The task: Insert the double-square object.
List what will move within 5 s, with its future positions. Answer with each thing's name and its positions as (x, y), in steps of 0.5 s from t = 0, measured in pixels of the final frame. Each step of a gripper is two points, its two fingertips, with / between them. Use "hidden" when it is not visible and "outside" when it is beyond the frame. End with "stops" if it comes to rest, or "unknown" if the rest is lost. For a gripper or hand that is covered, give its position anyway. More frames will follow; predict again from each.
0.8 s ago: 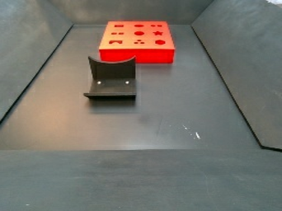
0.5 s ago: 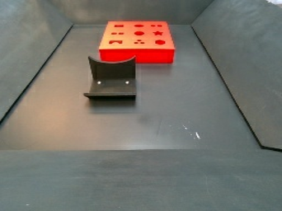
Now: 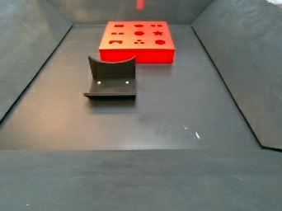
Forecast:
red double-square peg: (141, 2) (133, 4) (129, 6) (126, 7) (127, 8) (123, 9) (122, 10) (120, 10) (117, 12) (111, 15) (114, 16)
robot gripper: outside outside outside outside outside outside outside (120, 3)/(120, 1) (116, 5)/(116, 2) (111, 10)/(111, 7) (114, 11)/(113, 8)

